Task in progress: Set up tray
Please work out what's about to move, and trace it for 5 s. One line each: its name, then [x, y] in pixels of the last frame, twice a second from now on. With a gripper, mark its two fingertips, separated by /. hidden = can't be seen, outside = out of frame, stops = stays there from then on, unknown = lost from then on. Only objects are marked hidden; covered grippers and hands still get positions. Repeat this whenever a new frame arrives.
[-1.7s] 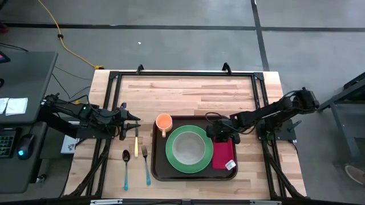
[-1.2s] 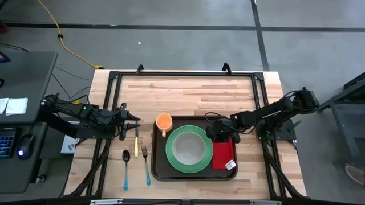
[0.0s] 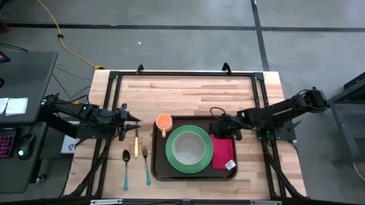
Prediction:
robot's left gripper: [141, 121]/[140, 126] [141, 122]/[140, 128] [140, 125]/[140, 130] [142, 124]/[141, 130] [142, 127]/[140, 132] [146, 129]/[145, 133] [148, 134]/[148, 139] [144, 143]/[147, 147] [143, 156]/[147, 159] [143, 159]/[148, 161] [143, 165]/[148, 167]
robot's right gripper: [214, 138]/[216, 138] [213, 130]/[215, 131] [213, 127]/[215, 127] [213, 127]/[214, 127] [211, 126]/[213, 126] [210, 126]/[212, 126] [210, 127]/[212, 127] [210, 121]/[211, 120] [205, 113]/[206, 112] [206, 108]/[207, 107] [210, 103]/[212, 102]

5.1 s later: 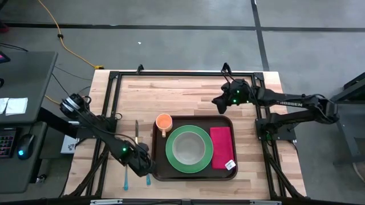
robot's right gripper: [211, 102]/[213, 101] [217, 99]/[218, 98] [230, 97]/[231, 95] [232, 103]/[232, 101] [229, 106]/[230, 105] stops

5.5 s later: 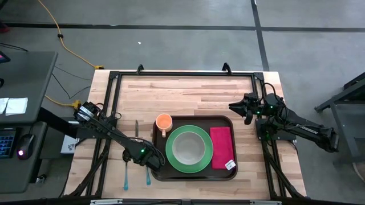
fork with teal handle: [147, 166] [147, 166] [147, 166] [146, 166] [145, 166] [145, 165] [141, 161] [142, 162] [147, 158] [157, 149] [170, 138]
robot's left gripper: [142, 160]/[148, 162] [142, 160]/[148, 162] [143, 159]/[149, 160] [143, 159]/[148, 160] [144, 159]/[145, 160] [144, 159]/[145, 159] [141, 156]/[141, 156] [143, 156]/[143, 157] [148, 151]/[149, 151] [155, 143]/[156, 143] [173, 129]/[174, 130]

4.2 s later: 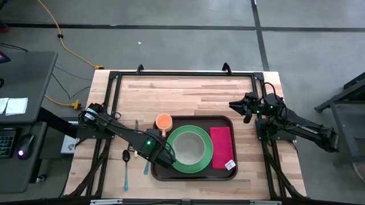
fork with teal handle: [150, 155] [162, 145] [175, 134] [186, 126] [196, 119] [199, 118] [201, 118] [204, 117] stops
robot's left gripper: [150, 148]/[151, 148] [163, 136]/[164, 136] [177, 127]/[178, 127] [189, 121]/[190, 121] [198, 114]/[199, 114] [200, 113]/[201, 113] [202, 112]/[203, 113] [205, 112]/[206, 112] [205, 112]/[206, 112] [206, 114]/[207, 115] [208, 114]/[209, 115]
robot's right gripper: [229, 105]/[229, 104] [229, 108]/[229, 106] [230, 108]/[229, 106] [222, 117]/[221, 115] [217, 122]/[216, 120] [211, 121]/[210, 119] [207, 123]/[206, 120] [207, 121]/[205, 117] [205, 120]/[203, 116] stops

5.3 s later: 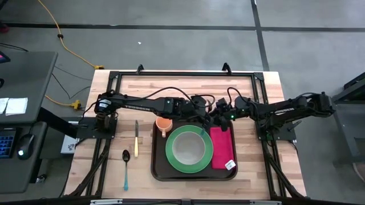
fork with teal handle: [206, 117] [207, 116] [207, 116] [207, 117] [209, 117] [211, 118] [214, 119] [219, 127] [221, 134] [223, 137] [225, 139]
robot's left gripper: [208, 114]/[209, 114] [208, 114]/[209, 114] [208, 114]/[209, 115] [208, 115]/[209, 116] [208, 116]/[209, 117] [205, 122]/[206, 123] [203, 121]/[204, 122] [197, 121]/[198, 122] [187, 116]/[188, 118] [174, 114]/[175, 115] [169, 114]/[170, 116]
robot's right gripper: [204, 119]/[203, 117] [204, 119]/[204, 119] [204, 120]/[204, 119] [204, 120]/[204, 120] [204, 121]/[204, 121] [205, 121]/[205, 121] [211, 121]/[211, 121] [218, 131]/[218, 131] [220, 138]/[220, 138] [222, 141]/[222, 141] [224, 144]/[224, 144]

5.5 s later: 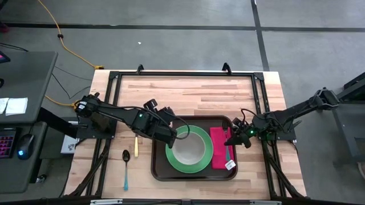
fork with teal handle: [226, 141] [226, 141] [225, 142] [226, 143] [226, 145] [226, 145] [225, 147] stops
robot's left gripper: [167, 113]/[168, 115] [163, 112]/[164, 114] [161, 115]/[162, 117] [161, 117]/[161, 119] [163, 119]/[163, 121] stops
robot's right gripper: [225, 144]/[225, 144] [225, 146]/[225, 146] [224, 145]/[224, 145] [223, 146]/[223, 146] [223, 147]/[223, 147] [223, 148]/[223, 148] [223, 151]/[223, 151] [222, 154]/[222, 154] [222, 153]/[222, 153] stops

